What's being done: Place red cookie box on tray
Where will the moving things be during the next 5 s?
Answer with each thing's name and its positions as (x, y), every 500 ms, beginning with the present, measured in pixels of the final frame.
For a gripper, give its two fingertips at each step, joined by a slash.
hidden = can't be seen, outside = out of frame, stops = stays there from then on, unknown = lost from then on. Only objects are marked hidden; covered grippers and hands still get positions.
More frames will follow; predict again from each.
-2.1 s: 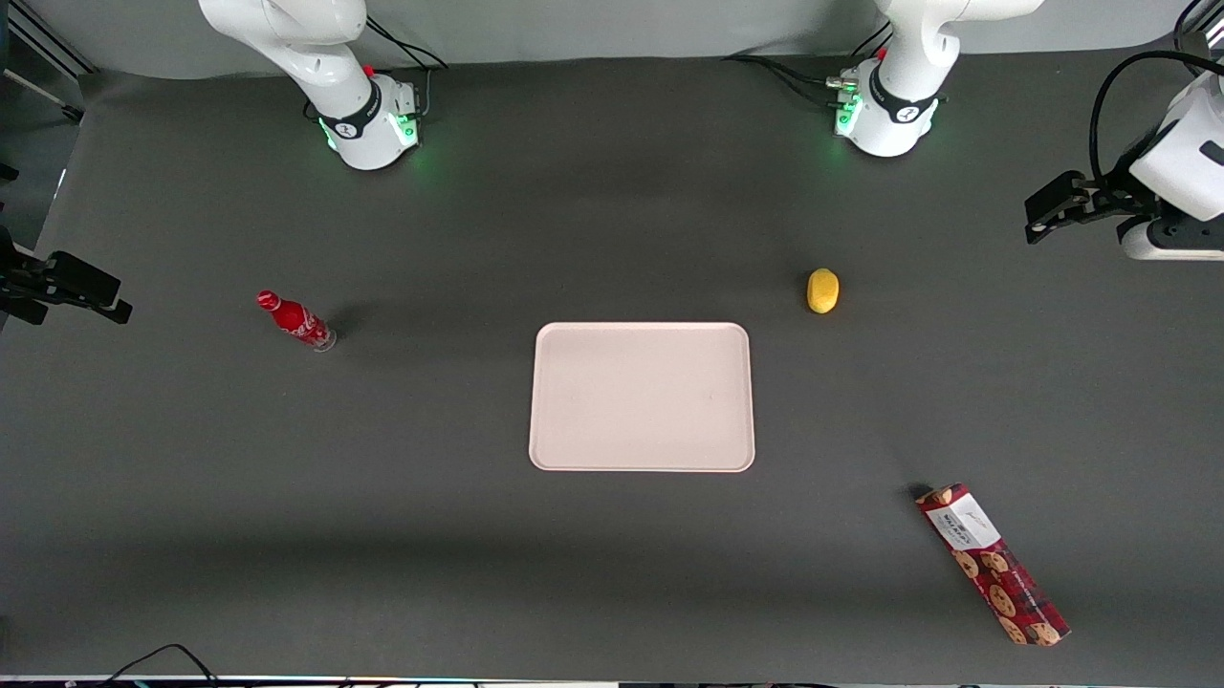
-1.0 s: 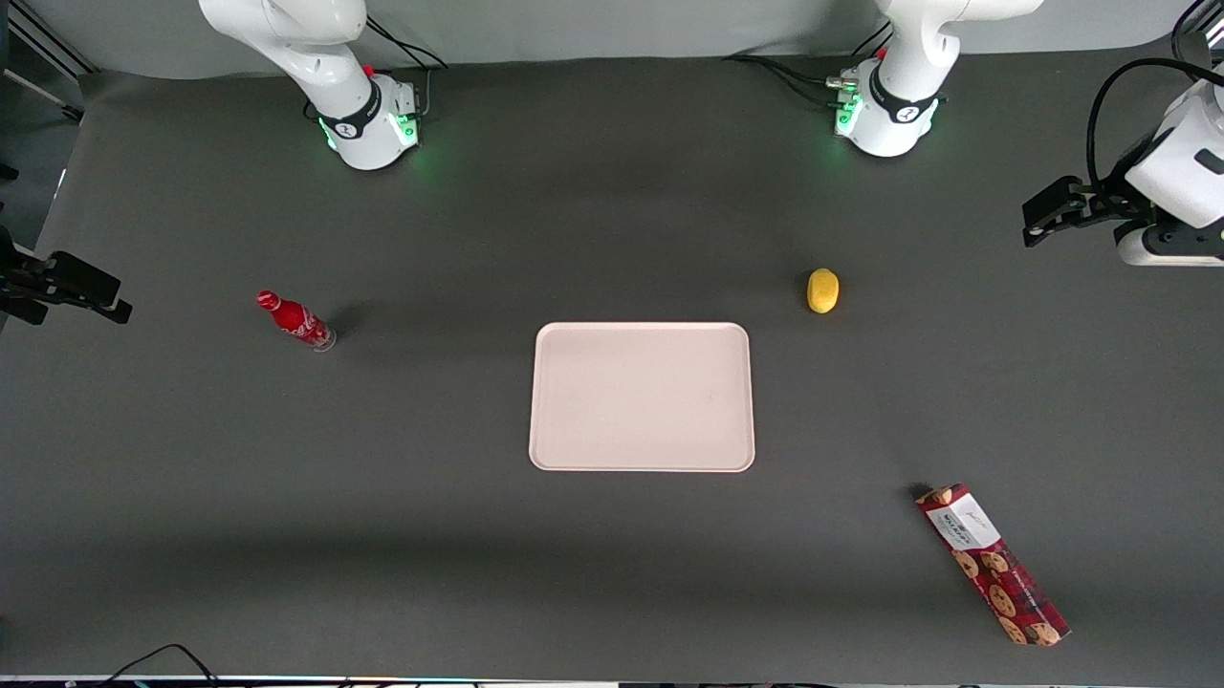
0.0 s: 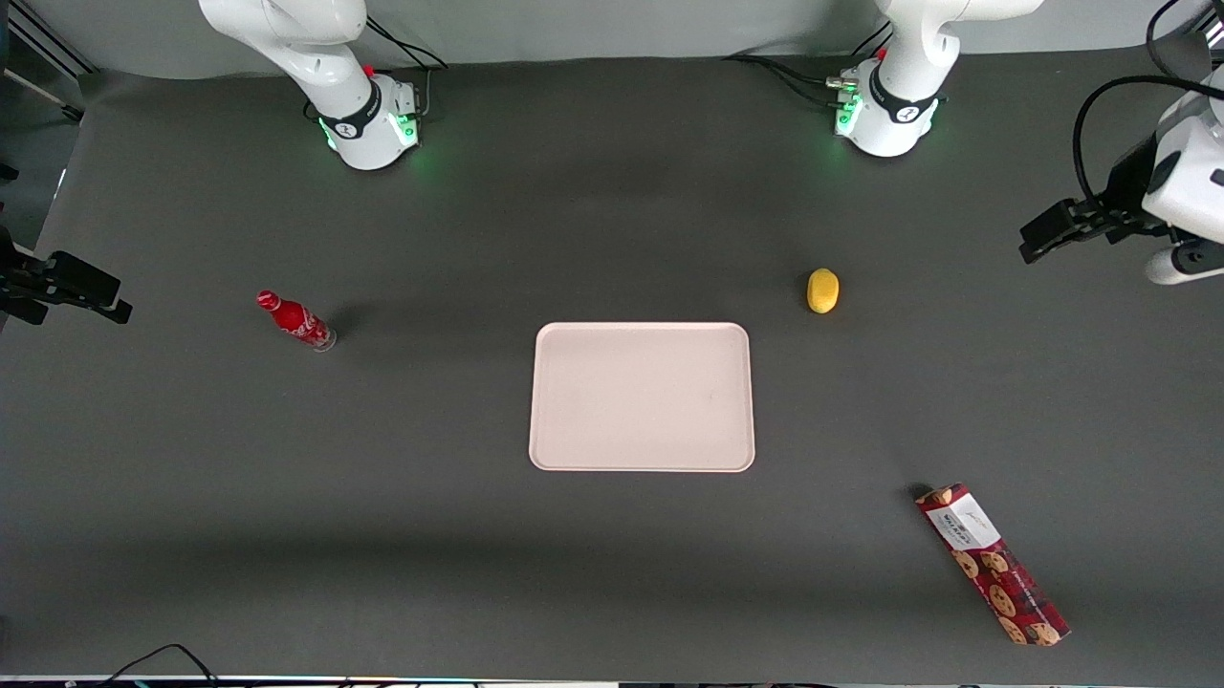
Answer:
red cookie box: (993, 564) (993, 564) (993, 564) (993, 564) (993, 564) (993, 564) (993, 564) (994, 564) (993, 551) (1010, 515) (1016, 469)
gripper: (1026, 256)/(1103, 238) (1014, 339)/(1076, 304) (1025, 446)/(1075, 408) (991, 508)/(1032, 471) (968, 535)/(1006, 502) (955, 545)/(991, 514) (967, 563)/(1003, 530) (975, 568)/(1000, 544) (983, 558)/(991, 554) (992, 523)/(999, 520) (1019, 463)/(1027, 460)

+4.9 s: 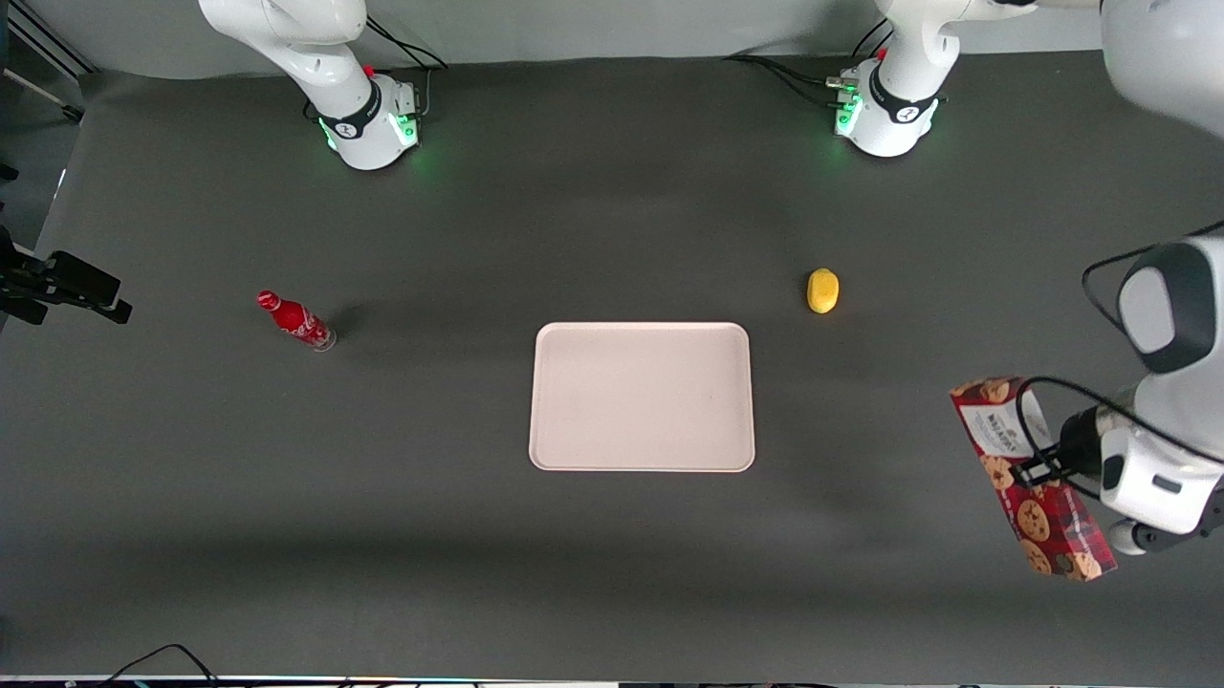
red cookie box: (1033, 478) (938, 428) (843, 378) (749, 334) (707, 341) (693, 363) (702, 386) stops
gripper: (1015, 478)/(1023, 475) (1004, 399)/(1013, 396) (858, 366)/(867, 365) (740, 335)/(749, 333) (696, 336)/(704, 335) (686, 355)/(694, 356) (698, 388)/(705, 388) (696, 388)/(705, 388) (679, 386)/(720, 387) (670, 389)/(723, 391) (687, 393)/(747, 389)

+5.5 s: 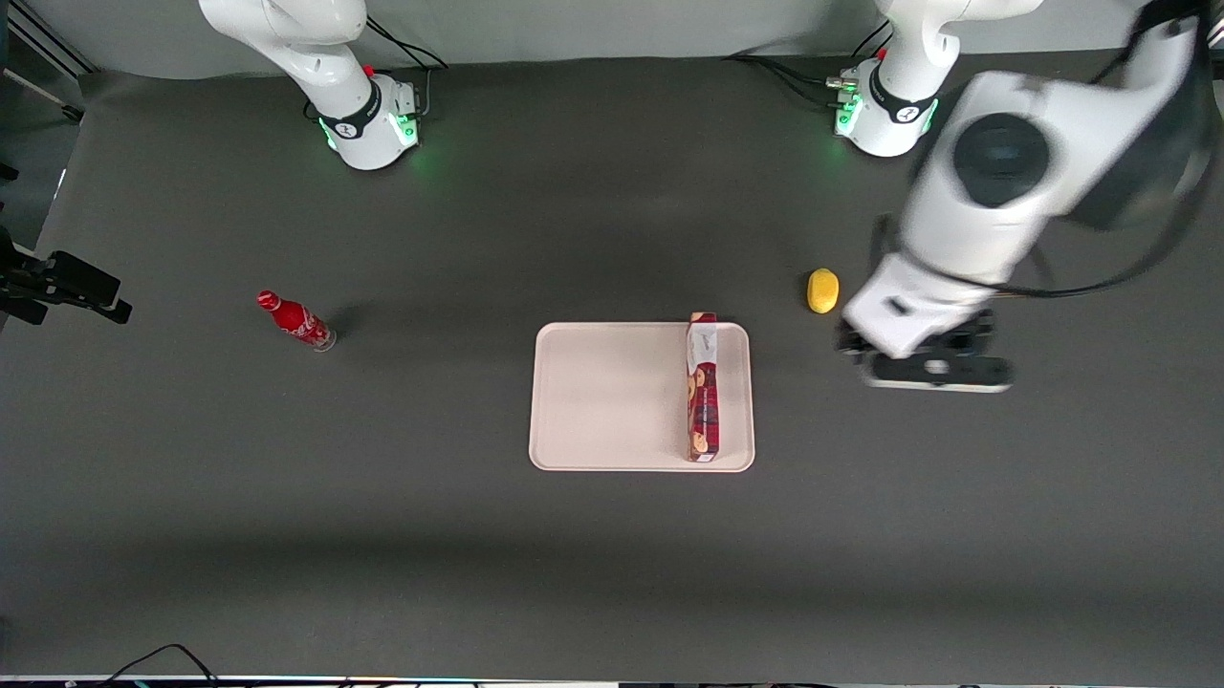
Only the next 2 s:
gripper: (855, 359)/(931, 361) (994, 335)/(1077, 336) (992, 299)/(1072, 300) (982, 274)/(1060, 278) (994, 273)/(1073, 276)

